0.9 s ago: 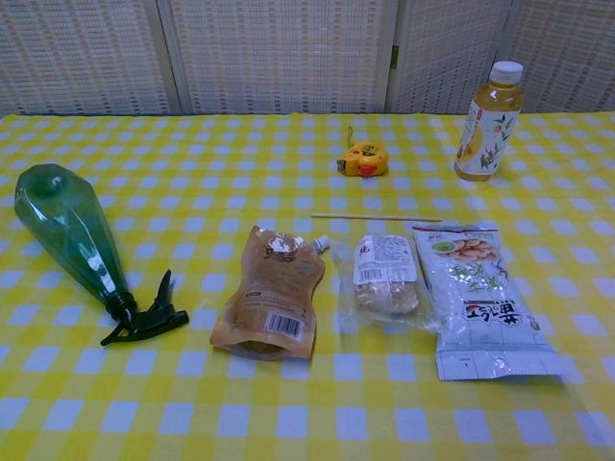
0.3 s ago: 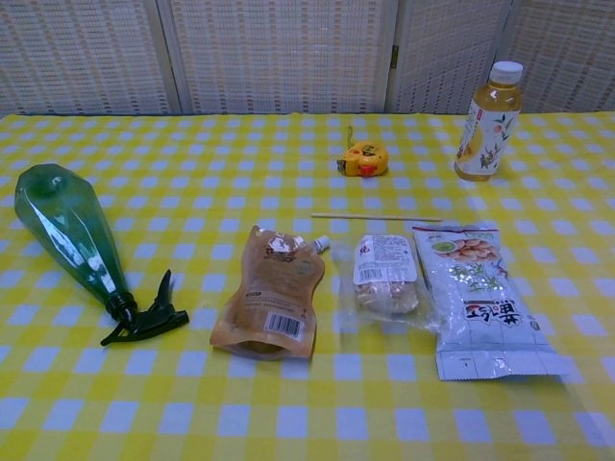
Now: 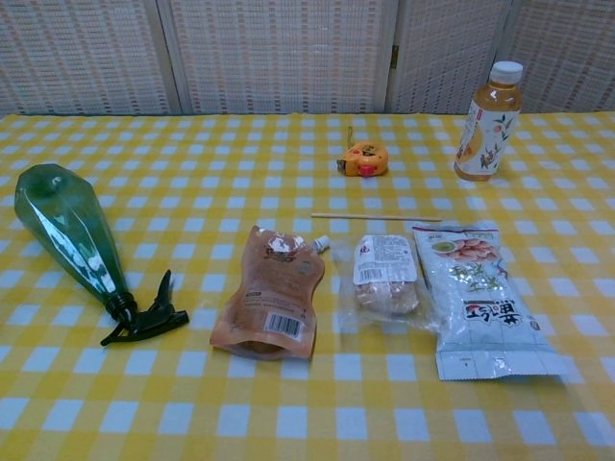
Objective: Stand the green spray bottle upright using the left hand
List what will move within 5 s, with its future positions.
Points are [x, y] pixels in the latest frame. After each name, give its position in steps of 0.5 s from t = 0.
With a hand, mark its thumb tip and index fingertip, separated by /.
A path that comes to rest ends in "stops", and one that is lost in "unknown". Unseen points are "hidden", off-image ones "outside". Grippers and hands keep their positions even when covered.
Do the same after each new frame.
green spray bottle: [85, 248] [85, 248] [85, 248] [85, 247] [89, 243] [97, 235] [99, 231] [99, 232] [99, 231] [112, 212] [105, 161]
left robot hand: outside [0, 303]/[39, 228] [47, 307]/[91, 231] [89, 310]/[132, 240] [128, 303]/[166, 238] [158, 282]/[189, 222] [160, 277]/[192, 226] [142, 273]/[174, 240] [133, 275]/[163, 246] [146, 246]/[165, 220] [121, 165]/[129, 126]

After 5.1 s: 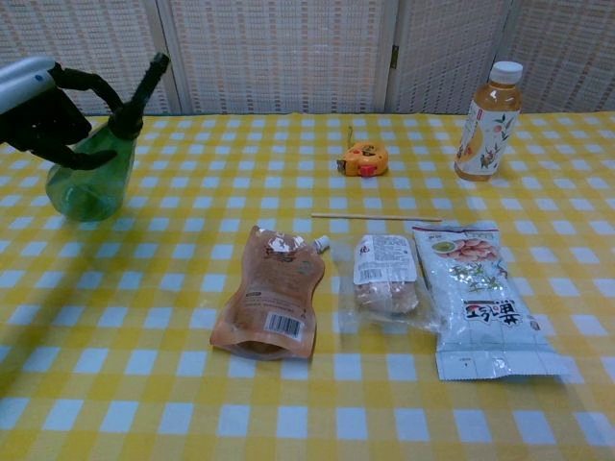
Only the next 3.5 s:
green spray bottle: [104, 154] [79, 113] [50, 144] [57, 152] [47, 156] [42, 157] stops
left robot hand: [116, 153]/[123, 112] [14, 66]/[8, 37] [7, 81]/[0, 63] [12, 91]/[5, 70] [20, 96]/[10, 72] [17, 102]/[5, 77] outside outside

